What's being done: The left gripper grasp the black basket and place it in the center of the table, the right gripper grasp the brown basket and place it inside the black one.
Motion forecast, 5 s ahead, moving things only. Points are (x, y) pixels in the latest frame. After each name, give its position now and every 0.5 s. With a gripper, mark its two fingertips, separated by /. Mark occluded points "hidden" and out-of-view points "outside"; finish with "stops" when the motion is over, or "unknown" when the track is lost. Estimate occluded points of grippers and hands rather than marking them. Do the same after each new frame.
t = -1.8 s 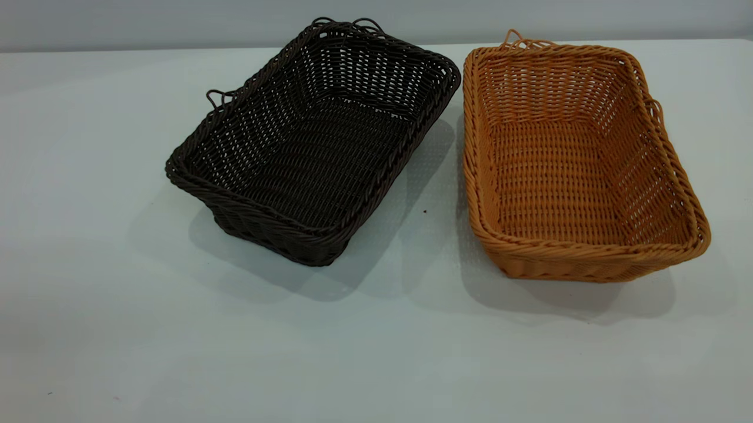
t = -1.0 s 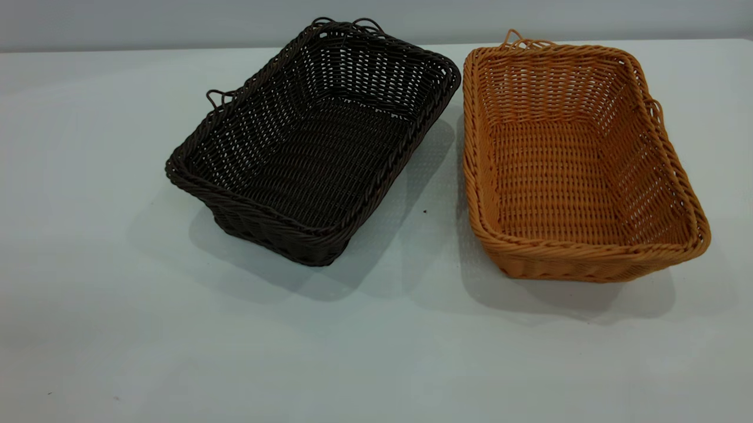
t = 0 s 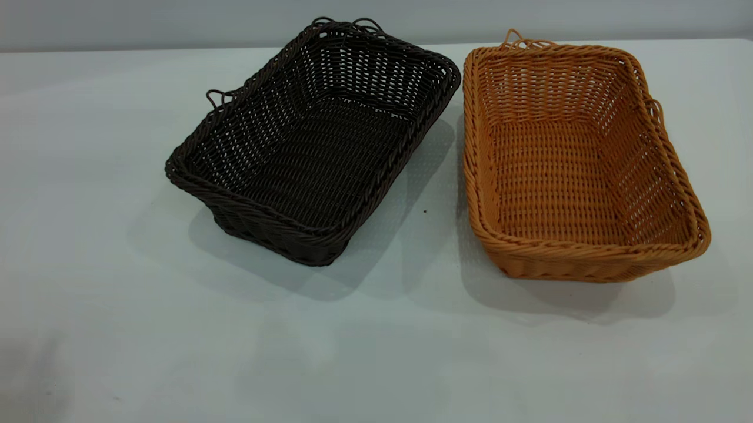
black wicker basket: (314, 143) (314, 143) (314, 143) (314, 143) (318, 135) (291, 102) (254, 64) (217, 25) (214, 31) (313, 140) (370, 223)
brown wicker basket: (579, 162) (579, 162) (579, 162) (579, 162) (582, 162) (580, 157) (576, 150) (573, 144) (568, 110) (674, 21) (690, 7)
left gripper: outside outside (237, 42)/(185, 24) (269, 91)/(224, 77) (272, 114)/(246, 101) outside outside outside outside (302, 103)/(306, 85) (346, 160)/(355, 142)
right gripper: outside outside outside outside (659, 167)/(744, 235) (640, 180)/(711, 244) (615, 196)/(668, 256) (590, 213)/(625, 269) (648, 172)/(667, 187) outside outside

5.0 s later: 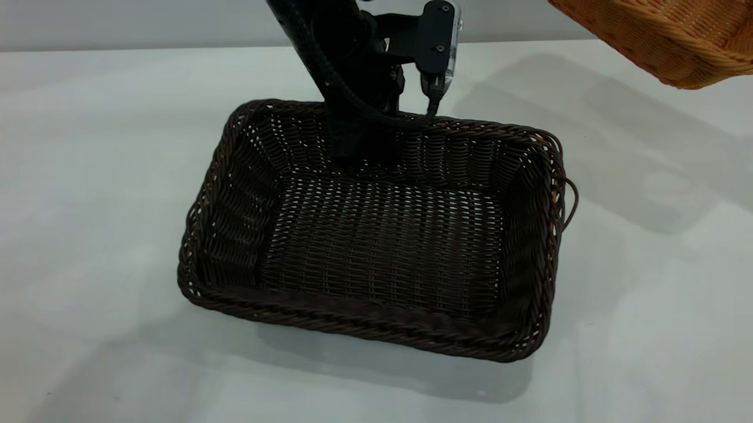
brown wicker basket: (691, 7) (671, 12) (511, 69) (379, 127) (367, 179) (366, 192) stops
left gripper: (349, 166)/(360, 147) (369, 114)/(401, 119) outside outside outside outside outside outside outside outside outside
right gripper: outside outside outside (544, 157)/(587, 153) (517, 198)/(564, 204) (522, 151)/(593, 177) outside outside outside outside outside

